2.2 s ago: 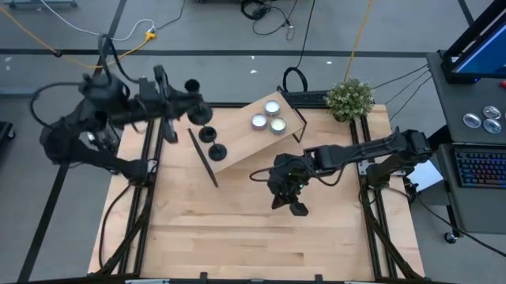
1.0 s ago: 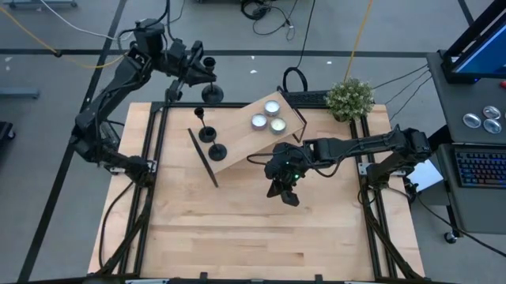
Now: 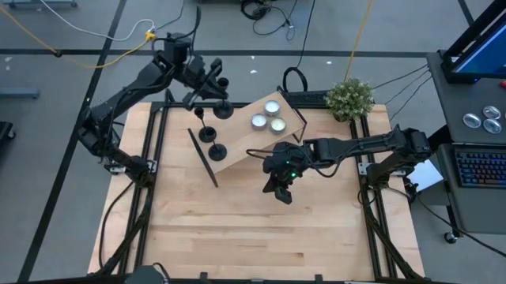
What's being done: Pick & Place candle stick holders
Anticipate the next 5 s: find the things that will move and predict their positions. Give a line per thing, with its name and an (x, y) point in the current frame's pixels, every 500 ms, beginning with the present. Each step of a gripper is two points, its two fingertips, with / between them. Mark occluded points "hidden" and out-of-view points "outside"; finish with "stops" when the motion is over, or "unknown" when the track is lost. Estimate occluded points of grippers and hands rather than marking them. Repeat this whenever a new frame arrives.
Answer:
black candlestick holder: (223, 99) (228, 99) (226, 106) (215, 87) (223, 92) (228, 99) (231, 98) (233, 96) (235, 93) (239, 97) (241, 101)
robot's left gripper: (227, 96)/(227, 97) (235, 98)/(235, 98) (234, 103)/(234, 104) (218, 84)/(217, 85) (228, 90)/(227, 90) (233, 99)/(233, 99) (237, 101)/(237, 101) (237, 93)/(237, 93) (241, 92)/(241, 92) (247, 96)/(246, 97) (250, 101)/(249, 101)
robot's right gripper: (263, 191)/(263, 191) (263, 191)/(263, 191) (263, 191)/(263, 191) (261, 191)/(261, 191) (259, 188)/(259, 188) (259, 187)/(259, 187) (258, 186)/(258, 186) (256, 185)/(256, 185) stops

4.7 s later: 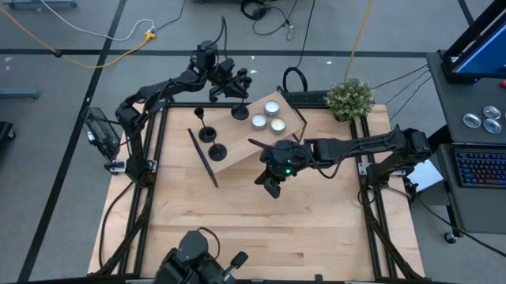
black candlestick holder: (241, 99) (242, 102) (242, 106) (243, 109) (242, 113) (240, 116) (238, 118) stops
robot's left gripper: (248, 98)/(247, 98) (250, 102)/(250, 102) (251, 103)/(250, 104) (251, 108)/(250, 108) (250, 111)/(249, 112) (247, 115)/(247, 115) (245, 117)/(244, 117) (244, 120)/(244, 121) stops

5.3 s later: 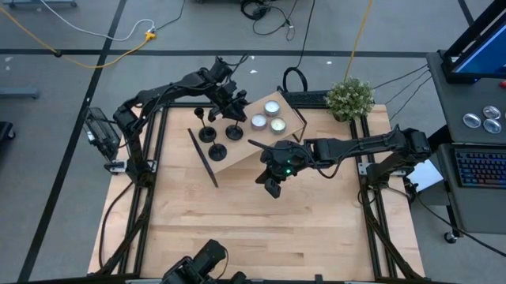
robot's left gripper: (246, 120)/(244, 122) (247, 120)/(244, 122) (248, 118)/(244, 122) (248, 114)/(243, 120) (248, 115)/(244, 121) (247, 115)/(244, 121) (246, 114)/(243, 120) (246, 115)/(243, 121) (244, 111)/(242, 121) (241, 110)/(240, 121) (239, 106)/(238, 119)

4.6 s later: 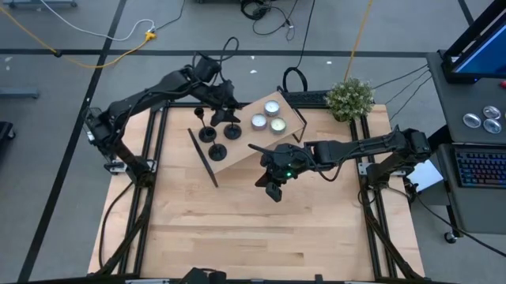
robot's left gripper: (241, 110)/(240, 121) (238, 104)/(237, 117) (238, 103)/(237, 116) (237, 100)/(237, 114) (234, 99)/(235, 113) (235, 103)/(235, 114) (235, 105)/(235, 112) (233, 104)/(233, 112) (230, 109)/(230, 116) stops

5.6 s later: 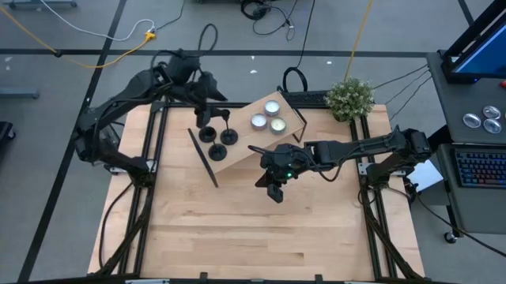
robot's left gripper: (227, 102)/(227, 114) (211, 89)/(213, 103) (182, 93)/(183, 106) (164, 119)/(160, 132) (169, 134)/(164, 147) (186, 139)/(181, 150) (193, 155)/(188, 167) (189, 162)/(184, 176) (187, 163)/(183, 177) (192, 169)/(187, 181) (192, 168)/(188, 181)
robot's right gripper: (255, 185)/(255, 185) (256, 187)/(256, 187) (267, 175)/(267, 175) (293, 170)/(293, 170) (320, 162)/(320, 162) (325, 162)/(325, 162) (324, 163)/(324, 163) (324, 163)/(324, 163) (324, 164)/(324, 164) (319, 168)/(319, 168) (328, 166)/(328, 166)

